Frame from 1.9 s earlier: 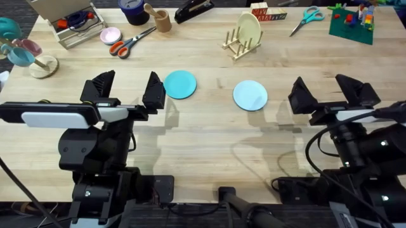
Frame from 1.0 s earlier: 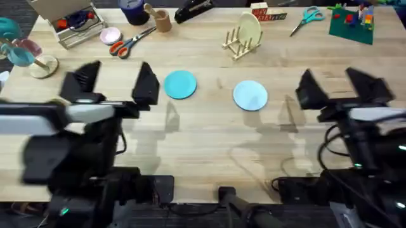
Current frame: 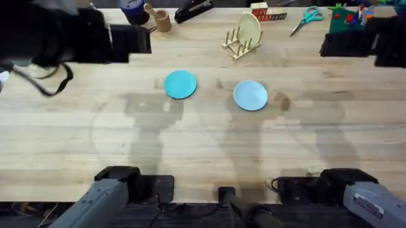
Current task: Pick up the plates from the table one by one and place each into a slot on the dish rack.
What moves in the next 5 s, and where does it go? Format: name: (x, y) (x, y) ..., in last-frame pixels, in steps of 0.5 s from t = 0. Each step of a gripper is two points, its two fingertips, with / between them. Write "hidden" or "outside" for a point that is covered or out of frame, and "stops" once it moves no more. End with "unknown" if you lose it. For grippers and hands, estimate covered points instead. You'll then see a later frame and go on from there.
robot's left gripper: (94, 42)/(139, 42) (108, 46)/(144, 45) (145, 50)/(145, 50) (157, 56)/(157, 56) (166, 75)/(166, 75) (169, 80)/(169, 80) stops
robot's right gripper: (326, 49)/(370, 51) (317, 52)/(358, 54) (317, 53)/(358, 54) (314, 55)/(354, 57) (313, 55)/(352, 57) (313, 56)/(352, 57) (313, 56)/(352, 57) (303, 56)/(338, 58) (247, 51)/(275, 53) (198, 65)/(222, 65) (180, 71)/(203, 73)

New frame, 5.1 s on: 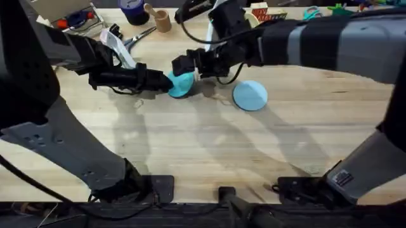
teal plate: (180, 82) (179, 81) (179, 81) (198, 70) (231, 51) (263, 31) (283, 7) (274, 0) (266, 1) (266, 0) (260, 1)
robot's left gripper: (171, 83)/(171, 83) (171, 83)/(171, 83) (170, 83)/(170, 83) (163, 72)/(163, 72) (153, 61)/(153, 61) (164, 54)/(164, 54) (146, 43)/(181, 59) stops
robot's right gripper: (177, 74)/(201, 76) (176, 78)/(190, 80) (185, 77)/(185, 77) (196, 72)/(196, 72) (234, 37)/(234, 37) (277, 22)/(278, 22) outside outside outside outside outside

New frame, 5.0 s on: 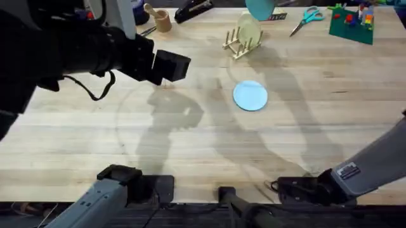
teal plate: (260, 1) (253, 10) (251, 17) (248, 23) (247, 27) (247, 27) (247, 28) (247, 30) (244, 34) stops
robot's right gripper: outside (259, 3)/(259, 3) (255, 13)/(255, 13) (254, 16)/(254, 16) (252, 21)/(252, 21) (252, 21)/(252, 21) (252, 21)/(252, 21) (252, 22)/(252, 22) (250, 23)/(253, 21) (250, 25)/(253, 23) (252, 17)/outside

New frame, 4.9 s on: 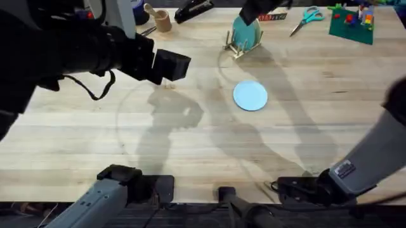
robot's left gripper: (145, 42)/(180, 58) (145, 42)/(180, 58) (145, 42)/(180, 58) (152, 45)/(179, 55) (180, 53)/(180, 53) (224, 43)/(224, 43) (241, 72)/(241, 72) (248, 84)/(248, 84) (248, 92)/(248, 92) (244, 101)/(244, 101) (244, 100)/(244, 100)
robot's right gripper: (252, 19)/(265, 9) (275, 4)/outside (319, 30)/(370, 3) (317, 77)/(359, 68) stops

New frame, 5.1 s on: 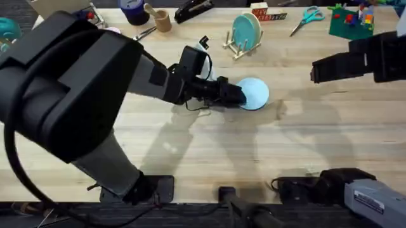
robot's right gripper: (316, 76)/(357, 71) (316, 76)/(357, 71) (315, 76)/(355, 71) (305, 80)/(340, 78) (295, 84)/(323, 86) (288, 81)/(314, 83) (271, 84)/(290, 87) (267, 85)/(281, 90) (261, 85)/(274, 89) (258, 86)/(270, 90) (254, 87)/(266, 90)

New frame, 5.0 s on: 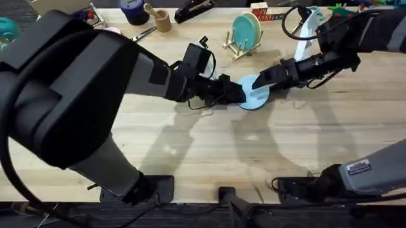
light blue plate: (252, 92) (252, 92) (252, 91) (251, 91) (258, 87) (280, 59) (302, 27) (297, 23) (279, 9) (260, 7) (252, 7)
robot's left gripper: (242, 100)/(242, 100) (242, 100)/(242, 100) (242, 100)/(242, 100) (242, 100)/(242, 100) (233, 101)/(233, 101) (215, 87)/(215, 87) (200, 67)/(200, 67) (180, 55)/(215, 66) stops
robot's right gripper: (254, 87)/(266, 90) (253, 87)/(265, 90) (252, 92)/(256, 93) (254, 92)/(254, 92) (262, 91)/(262, 91) (287, 60)/(287, 60) (308, 27)/(308, 27) (305, 28)/(305, 28) (281, 4)/(281, 4) (256, 5)/(256, 5) (257, 4)/(257, 4)

